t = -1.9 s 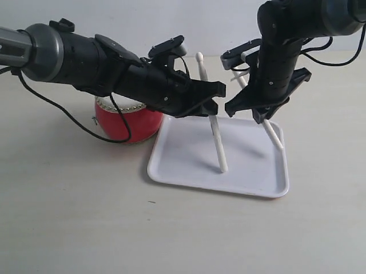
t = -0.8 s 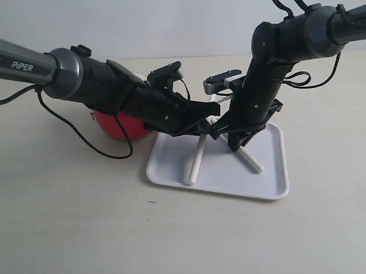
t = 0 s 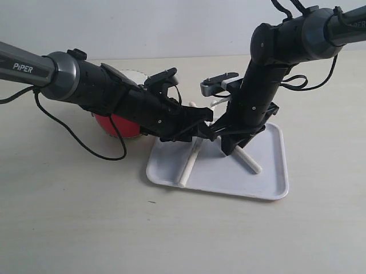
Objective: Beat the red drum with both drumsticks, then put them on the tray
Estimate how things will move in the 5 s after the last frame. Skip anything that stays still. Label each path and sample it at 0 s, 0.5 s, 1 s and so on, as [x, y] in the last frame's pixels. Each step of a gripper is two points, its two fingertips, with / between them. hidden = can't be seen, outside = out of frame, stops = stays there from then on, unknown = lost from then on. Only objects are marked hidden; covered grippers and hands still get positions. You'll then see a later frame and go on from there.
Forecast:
white drumstick: [198, 144] [207, 151] [207, 161] [206, 164] stops
white drumstick: [226, 138] [224, 140] [218, 143] stops
robot's left gripper: [195, 138]/[214, 134] [194, 130]/[216, 125] [198, 106]/[221, 101] [200, 94]/[224, 88] [211, 29]/[212, 29] outside outside outside outside outside outside
robot's right gripper: [224, 155]/[238, 148] [223, 155]/[237, 148] [219, 144]/[234, 138] [219, 130]/[234, 125] [183, 72]/[186, 71] outside outside outside [352, 164]/[352, 164] [341, 216]/[342, 216] [332, 225]/[333, 224]

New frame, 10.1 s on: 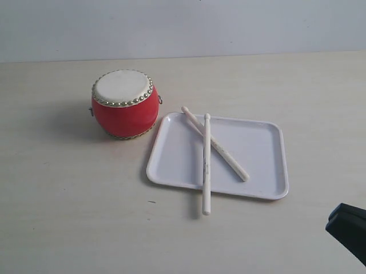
robot's right gripper: [333, 225]/[333, 224] [333, 225]/[333, 224] [333, 223]/[333, 223] outside outside outside outside outside outside outside outside

